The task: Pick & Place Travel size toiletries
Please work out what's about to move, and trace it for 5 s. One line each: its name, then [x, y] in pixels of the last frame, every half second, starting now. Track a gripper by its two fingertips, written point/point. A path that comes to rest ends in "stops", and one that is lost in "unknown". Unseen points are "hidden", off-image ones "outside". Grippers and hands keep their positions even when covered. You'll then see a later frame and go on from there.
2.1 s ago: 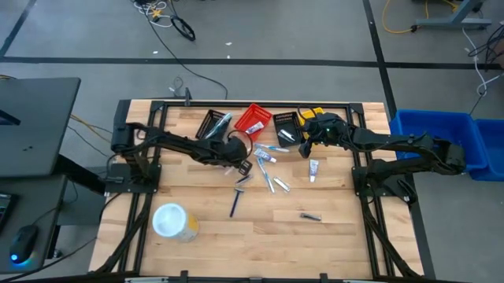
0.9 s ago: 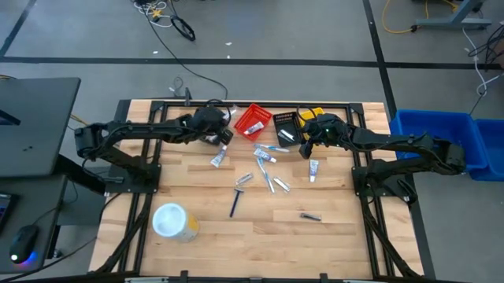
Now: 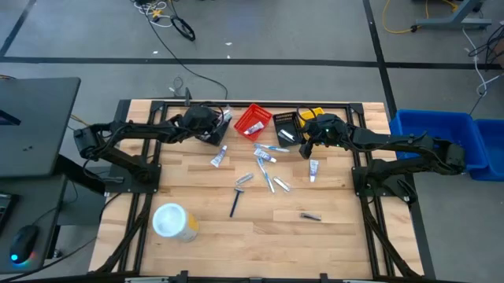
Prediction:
small toothpaste tube: [219, 156] [219, 156] [219, 156] [219, 156] [219, 156] [219, 156] [220, 156] [220, 155] [220, 153] [223, 155] [233, 161]
robot's left gripper: [219, 120]/[220, 120] [221, 123]/[222, 124] [219, 123]/[223, 127] [221, 119]/[226, 124] [226, 140]/[230, 145] [214, 152]/[220, 158] [212, 155]/[218, 160] [213, 157]/[219, 163] [215, 159]/[218, 162] [217, 162]/[219, 164] [229, 162]/[230, 163]

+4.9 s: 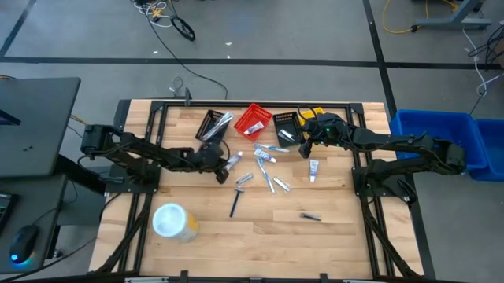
small toothpaste tube: [232, 160] [234, 161] [246, 140] [253, 125] [252, 121] [251, 123] [251, 125] [247, 124] stops
robot's left gripper: [228, 162]/[229, 163] [229, 162]/[229, 162] [242, 144]/[242, 144] [251, 127]/[251, 127] [248, 123]/[248, 123] [247, 125]/[247, 125] [247, 126]/[247, 127] [246, 124]/[249, 127] [247, 118]/[250, 123] [232, 129]/[235, 134] [229, 133]/[232, 137]
robot's right gripper: [292, 137]/[296, 129] [292, 137]/[296, 129] [292, 137]/[296, 130] [292, 137]/[296, 129] [292, 137]/[296, 129] [292, 138]/[296, 129] [292, 137]/[296, 129] [292, 138]/[296, 129] [290, 145]/[293, 137] [287, 170]/[290, 161] [281, 184]/[284, 175]

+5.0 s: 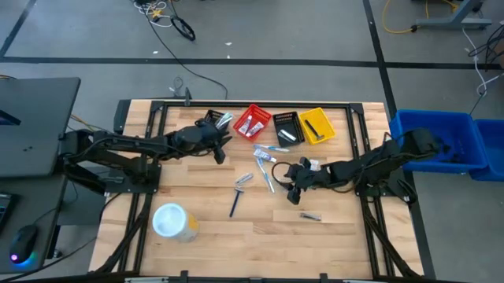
silver nail clipper: [281, 184] [282, 183] [282, 182] [281, 180] [285, 157] [291, 127] stops
robot's right gripper: [281, 185]/[284, 176] [279, 187]/[282, 178] [280, 184]/[282, 180] [280, 182]/[281, 180] [285, 156]/[286, 153] [290, 129]/[292, 127] [290, 131]/[292, 129] [288, 132]/[293, 128] [286, 126]/[292, 120] [289, 139]/[292, 132] [282, 158]/[285, 149]

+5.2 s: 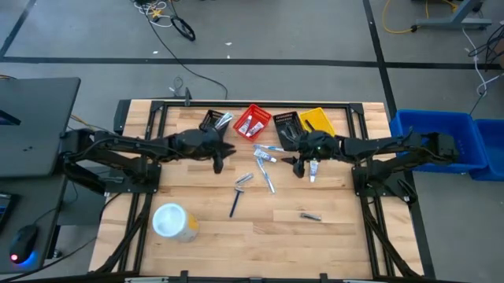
dark blue disposable razor: [235, 202] [235, 202] [235, 202] [235, 202] [235, 202] [235, 202] [235, 202] [237, 200] hidden [251, 168] [256, 159]
robot's left gripper: [235, 148]/[237, 152] [235, 168]/[237, 172] [232, 187]/[235, 193] [231, 199]/[237, 204] [231, 201]/[236, 206] [231, 201]/[236, 207] [229, 201]/[230, 203] [228, 200]/[230, 202] [230, 191]/[231, 193] [247, 165]/[247, 166] [254, 151]/[254, 152]
robot's right gripper: [282, 159]/[285, 150] [281, 158]/[284, 150] [282, 157]/[285, 148] [282, 155]/[285, 147] [277, 156]/[281, 145] [277, 156]/[280, 146] [277, 156]/[280, 146] [277, 156]/[280, 147] [275, 161]/[277, 150] [277, 158]/[279, 148] [291, 155]/[292, 144]

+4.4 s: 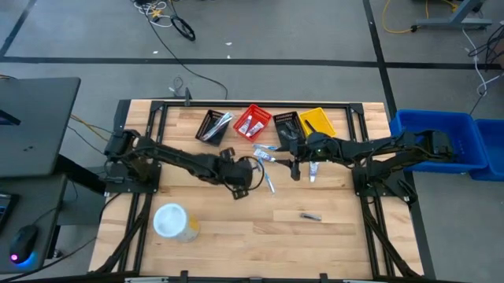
dark blue disposable razor: [250, 170] [255, 161] [260, 152] [262, 149] [262, 149] [262, 149] [263, 148] [266, 147] [304, 124] [313, 124] [313, 128]
robot's left gripper: [244, 171]/[244, 172] [253, 150]/[253, 152] [262, 152]/[262, 153] [263, 151]/[263, 153] [264, 151]/[264, 152] [264, 150]/[264, 152] [264, 150]/[264, 151] [263, 143]/[264, 149] [258, 140]/[260, 147] stops
robot's right gripper: [274, 160]/[275, 151] [291, 154]/[293, 144] [280, 154]/[281, 145] [270, 153]/[270, 144] [269, 153]/[268, 143] [266, 152]/[265, 143] [265, 149]/[265, 146] [265, 149]/[265, 147] [305, 121]/[306, 120] [316, 123]/[317, 122] [316, 129]/[317, 128]

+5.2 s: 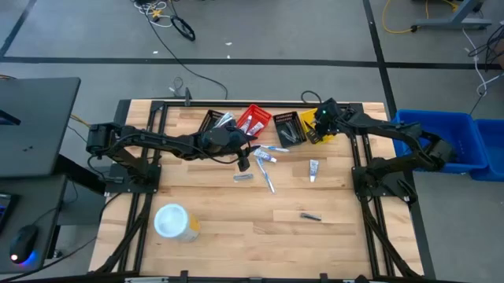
wrapped blue and white toothbrush: [265, 175] [265, 175] [265, 175] [265, 175] [265, 175] [265, 175] [266, 175] [268, 173] [270, 166] [272, 157] [273, 147]
robot's left gripper: [257, 138]/[260, 146] [257, 138]/[260, 146] [252, 145]/[255, 152] [251, 147]/[254, 154] [253, 154]/[254, 162] [251, 149]/[253, 157] [251, 149]/[253, 157] [251, 149]/[253, 157] [251, 147]/[254, 154] [261, 149]/[263, 157] [261, 143]/[262, 150]
robot's right gripper: [316, 129]/[318, 128] [313, 127]/[319, 124] [303, 123]/[310, 117] [290, 135]/[295, 128] [282, 158]/[286, 150] [268, 173]/[273, 166] [265, 180]/[270, 174] [267, 178]/[269, 175] [280, 155]/[281, 154] [285, 145]/[286, 143] [277, 152]/[278, 150]

